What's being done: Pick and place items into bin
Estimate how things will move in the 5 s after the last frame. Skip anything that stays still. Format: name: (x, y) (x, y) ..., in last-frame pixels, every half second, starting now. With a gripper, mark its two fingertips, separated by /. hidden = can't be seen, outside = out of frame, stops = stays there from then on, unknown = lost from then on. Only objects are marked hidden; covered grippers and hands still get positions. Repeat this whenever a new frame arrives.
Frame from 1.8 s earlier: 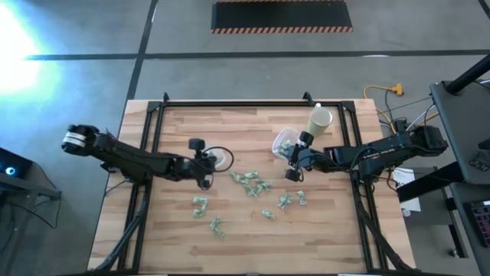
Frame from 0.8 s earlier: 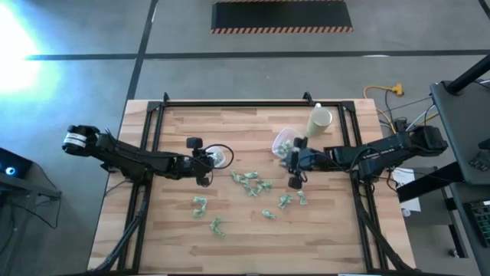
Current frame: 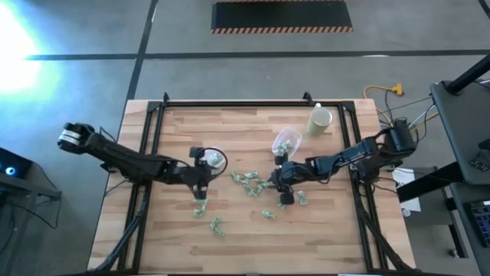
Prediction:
green wrapped candy: (266, 186) (266, 186) (266, 185) (268, 183) (275, 169) (285, 146) stops
robot's left gripper: (217, 169)/(218, 175) (217, 180)/(217, 186) (217, 180)/(217, 186) (217, 180)/(217, 186) (217, 180)/(217, 186) (217, 180)/(217, 186) (217, 180)/(217, 186) (213, 192)/(212, 198) (199, 195)/(199, 201) (199, 198)/(199, 203) (199, 200)/(199, 203)
robot's right gripper: (268, 187)/(268, 182) (268, 187)/(268, 184) (269, 187)/(268, 185) (267, 186)/(267, 186) (277, 167)/(277, 167) (286, 147)/(286, 147) (288, 146)/(289, 144) (285, 152)/(288, 147) (284, 156)/(285, 152) stops

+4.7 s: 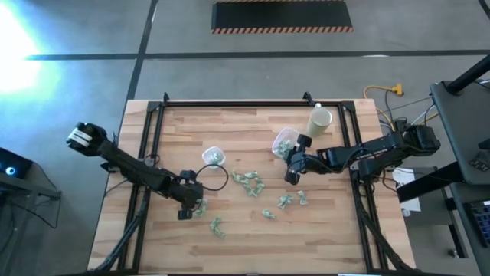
green wrapped candy: (200, 200) (200, 200) hidden hidden hidden hidden (214, 159) stops
robot's left gripper: (199, 199)/(199, 204) (199, 201)/(199, 202) (209, 187)/(209, 187) (208, 160)/(209, 160) (208, 155)/(208, 156) (211, 156)/(212, 158) (211, 152)/(214, 158) (212, 159)/(214, 166) (211, 166)/(213, 174) stops
robot's right gripper: (284, 157)/(285, 153) (284, 157)/(285, 154) (284, 157)/(285, 154) (284, 157)/(285, 154) (283, 156)/(284, 154) (283, 156)/(284, 154) (279, 164)/(279, 162) (265, 184)/(265, 179) (257, 183)/(257, 176) (259, 181)/(259, 176) (260, 180)/(260, 179)

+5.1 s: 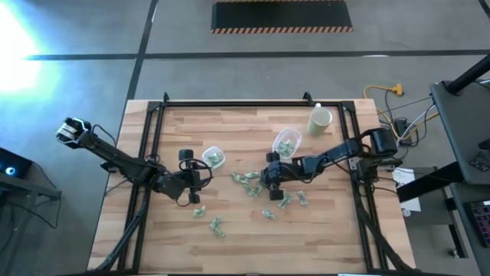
green wrapped candy: (261, 182) (273, 161) (283, 146) stops
robot's left gripper: (211, 168)/(212, 175) (211, 168)/(212, 175) (211, 168)/(212, 175) (211, 168)/(212, 175) (217, 177)/(218, 184) (232, 176)/(231, 183) (236, 171)/(234, 178) (235, 171)/(233, 177) (233, 173)/(233, 174) (235, 166)/(235, 167) (215, 154)/(215, 155)
robot's right gripper: (261, 179)/(261, 179) (273, 159)/(273, 158) (288, 145)/(288, 145) (287, 147)/(290, 143) (281, 154)/(283, 149) (278, 161)/(279, 156) (277, 164)/(278, 161) stops

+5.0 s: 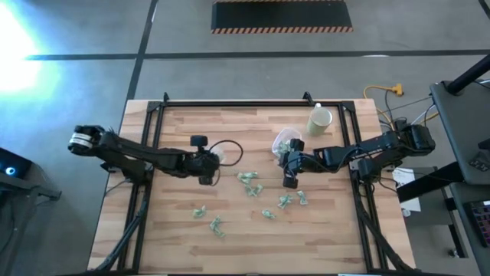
green wrapped candy: (257, 190) (257, 190) (257, 190) (257, 190) (257, 190) (257, 190) (257, 190) (257, 190) (260, 185) (272, 161) (282, 146)
robot's right gripper: (279, 165)/(279, 162) (279, 165)/(280, 162) (273, 172)/(273, 169) (262, 190)/(261, 186) (258, 190)/(257, 186) (257, 192)/(255, 186) (256, 194)/(254, 187) (258, 193)/(257, 190) (256, 189)/(256, 189) (274, 157)/(274, 157) (285, 144)/(285, 144)

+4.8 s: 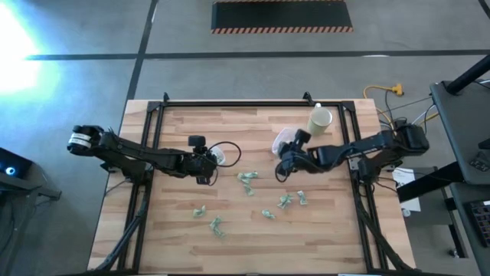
robot's left gripper: (212, 151)/(213, 158) (212, 151)/(213, 158) (212, 151)/(213, 158) (212, 169)/(212, 176) (205, 186)/(205, 194) (203, 205)/(203, 212) (203, 207)/(202, 215) (202, 210)/(202, 217) (202, 215)/(202, 216) (215, 193)/(215, 194) (213, 155)/(213, 156)
robot's right gripper: (282, 146)/(282, 146) (285, 146)/(285, 145) (283, 147)/(286, 142) (281, 157)/(282, 153) (280, 160)/(281, 156) (280, 162)/(281, 159) stops

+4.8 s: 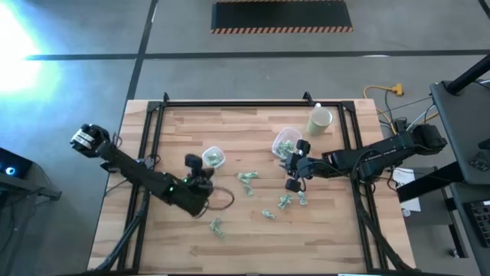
green wrapped candy: (250, 175) (250, 175) (250, 175) (250, 175) (250, 175) (250, 175) (250, 175) (251, 175) (257, 169) (266, 160) (280, 146)
robot's left gripper: (214, 168)/(214, 168) (214, 152)/(214, 153) (213, 151)/(213, 153) (212, 151)/(213, 159) (213, 171)/(213, 180) (209, 180)/(208, 189) stops
robot's right gripper: (281, 165)/(281, 162) (281, 165)/(282, 162) (281, 165)/(282, 162) (276, 177)/(276, 174) (261, 181)/(261, 177) (254, 178)/(254, 172) (255, 177)/(255, 171) (256, 176)/(256, 173) (259, 174)/(259, 173) (271, 162)/(271, 161) (287, 148)/(287, 148)

